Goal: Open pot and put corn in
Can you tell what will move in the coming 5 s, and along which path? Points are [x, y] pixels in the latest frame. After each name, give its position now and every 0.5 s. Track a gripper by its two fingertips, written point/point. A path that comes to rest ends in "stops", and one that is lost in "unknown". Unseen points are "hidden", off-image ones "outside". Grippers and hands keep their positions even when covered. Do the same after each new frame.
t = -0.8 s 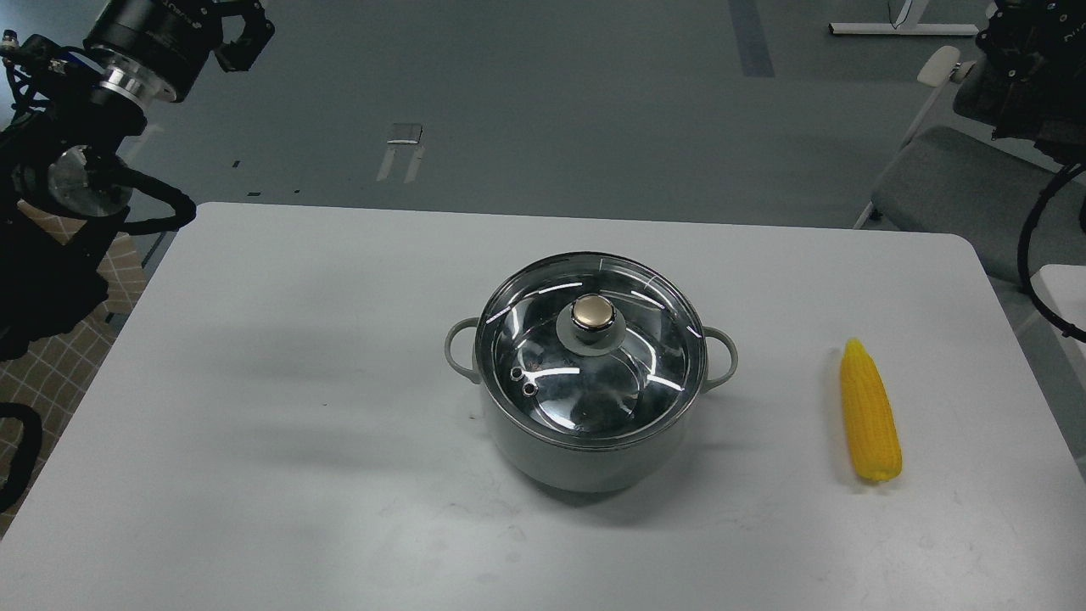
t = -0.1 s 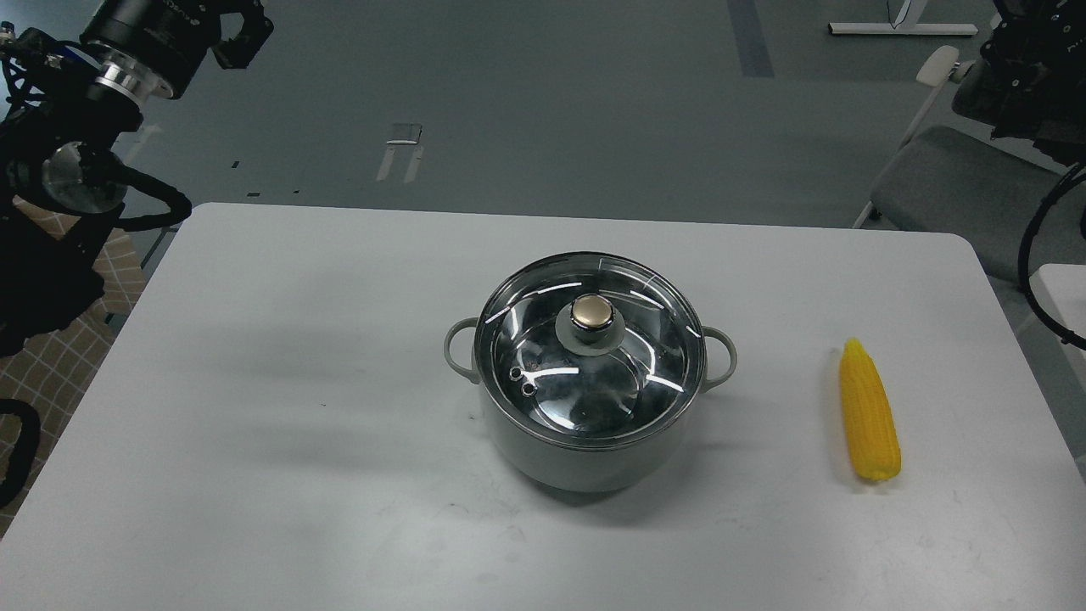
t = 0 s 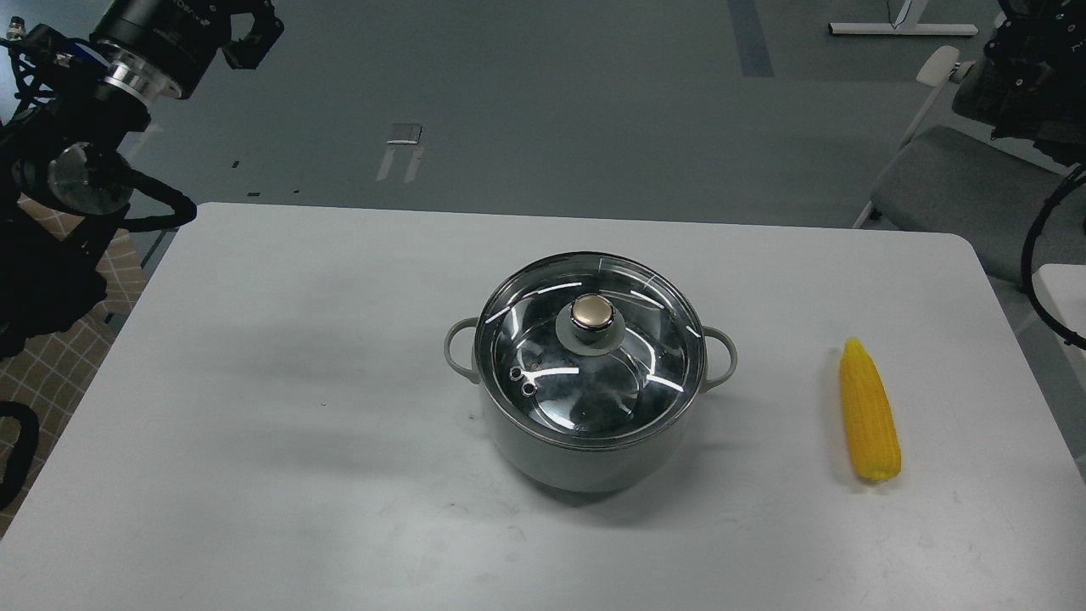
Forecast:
glass pot lid: [590, 348] [590, 348] [590, 348] [590, 348] [593, 344] [449, 275] [290, 327] [253, 378] [269, 388] stops
robot's left gripper: outside outside/[435, 7] [633, 264]/[598, 215] [615, 335]/[594, 290] [606, 313]/[601, 304] [495, 206]/[489, 196] [253, 303]/[245, 297] [267, 351]/[242, 337] [278, 358]/[242, 338] [257, 219]/[213, 218] outside/[192, 2]
robot's right gripper: outside outside/[1038, 25] outside/[1066, 36] outside/[1068, 36] outside/[1064, 39] outside/[1062, 43] outside/[1053, 46] outside/[1029, 61] outside/[1034, 81] [991, 146]/[993, 207] [880, 355]/[945, 352]

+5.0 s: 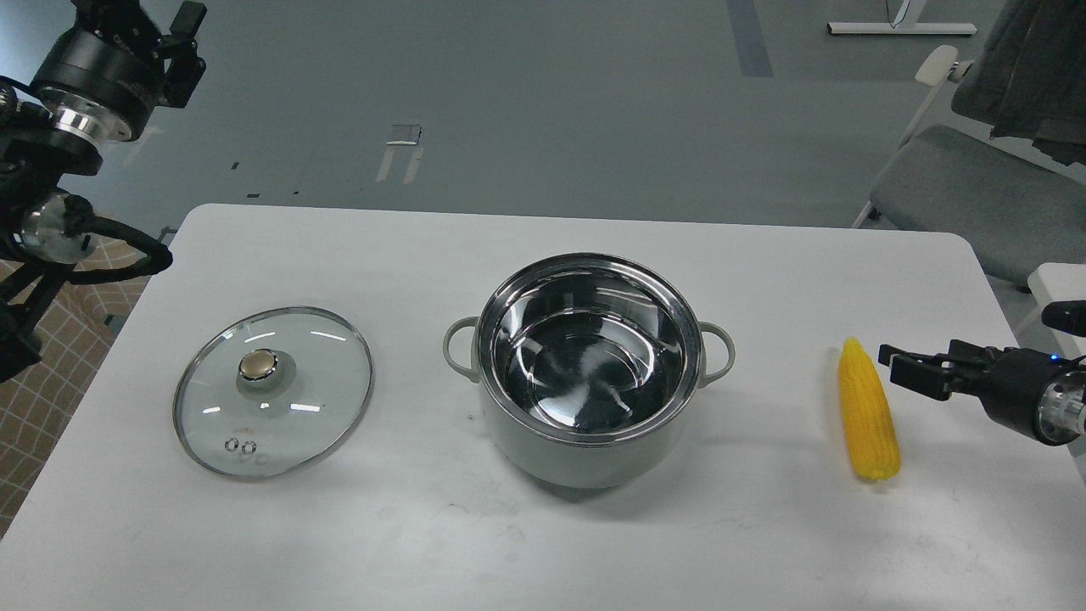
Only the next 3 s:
yellow corn cob: [869, 412] [868, 400] [867, 388] [843, 329] [705, 326] [597, 353] [597, 366]
robot's left gripper: outside/[192, 2] outside outside stops
robot's right gripper: [880, 355]/[945, 352] [830, 402]/[886, 402] [838, 402]/[855, 402] [836, 276]/[848, 277] [621, 278]/[638, 272] [569, 335]/[612, 312] [580, 222]/[630, 207]

